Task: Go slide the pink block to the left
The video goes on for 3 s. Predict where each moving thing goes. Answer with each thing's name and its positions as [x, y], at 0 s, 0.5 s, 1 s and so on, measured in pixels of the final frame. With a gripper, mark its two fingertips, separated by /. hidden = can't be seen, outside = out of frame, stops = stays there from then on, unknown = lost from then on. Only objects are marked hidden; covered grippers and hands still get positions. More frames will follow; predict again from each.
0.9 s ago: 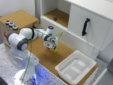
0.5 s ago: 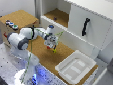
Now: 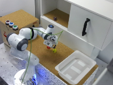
pinkish-red block: [49, 47] [48, 47] [48, 47] [46, 45] [45, 43] stops
gripper: [51, 44]/[50, 44] [51, 46]/[51, 46] [49, 46]/[49, 46] [47, 44]/[47, 44] [45, 42]/[45, 42] [44, 41]/[44, 41] [46, 40]/[41, 38]

